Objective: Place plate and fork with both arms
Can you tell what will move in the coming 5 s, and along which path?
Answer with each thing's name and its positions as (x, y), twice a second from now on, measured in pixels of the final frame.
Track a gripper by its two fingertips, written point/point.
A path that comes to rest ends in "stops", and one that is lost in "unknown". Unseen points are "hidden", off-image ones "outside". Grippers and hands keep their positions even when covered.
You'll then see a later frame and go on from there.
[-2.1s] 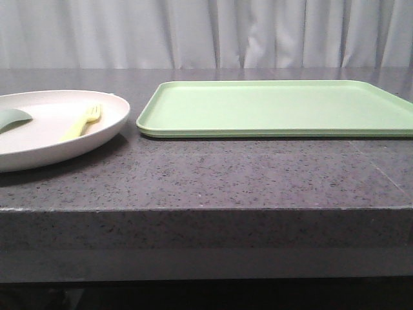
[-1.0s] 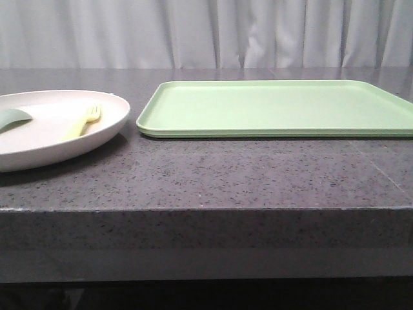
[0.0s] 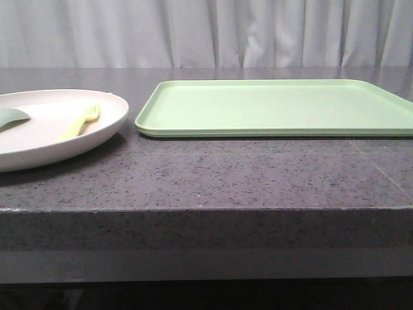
pale pink plate: (54, 129) (54, 129) (54, 129) (54, 129) (54, 129) (54, 129) (54, 129) (54, 129) (58, 128) (54, 120) (70, 75)
yellow fork: (81, 123) (81, 123) (81, 123) (81, 123) (81, 123) (81, 123) (81, 123) (81, 123) (88, 123) (79, 119) (105, 68)
grey-green spoon: (10, 119) (10, 119) (10, 119) (10, 119) (10, 119) (10, 119) (10, 119) (10, 119) (14, 118) (10, 108) (26, 72)

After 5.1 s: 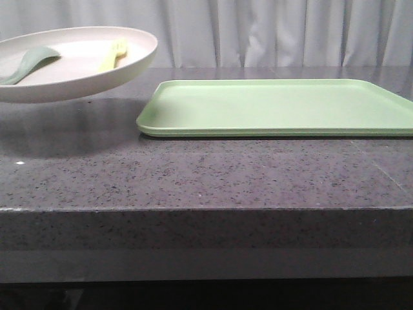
pale pink plate: (74, 65) (177, 71) (264, 80) (283, 94) (283, 96) stops
yellow fork: (112, 56) (213, 68) (298, 80) (315, 93) (314, 95) stops
grey-green spoon: (31, 63) (139, 71) (229, 80) (246, 92) stops
robot's left gripper: outside (93, 74)/(94, 73) (199, 94)/(200, 94) (213, 106)/(215, 105) (212, 104)/(221, 98) (207, 62)/(216, 57) (201, 33)/(201, 33) (64, 38)/(64, 38) outside outside outside
robot's right gripper: outside outside outside outside outside outside outside outside outside outside (344, 34)/(391, 48)

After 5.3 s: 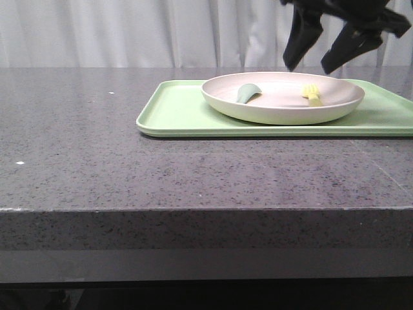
yellow fork: (314, 98) (313, 98) (313, 98) (315, 92) (326, 62) (368, 64) (390, 91) (389, 105) stops
robot's right gripper: (320, 72)/(351, 81) (325, 104)/(353, 110) (322, 112)/(350, 118) (330, 116)/(340, 118) (331, 103)/(337, 105) (405, 63)/(412, 65) outside (399, 116)/outside outside outside outside

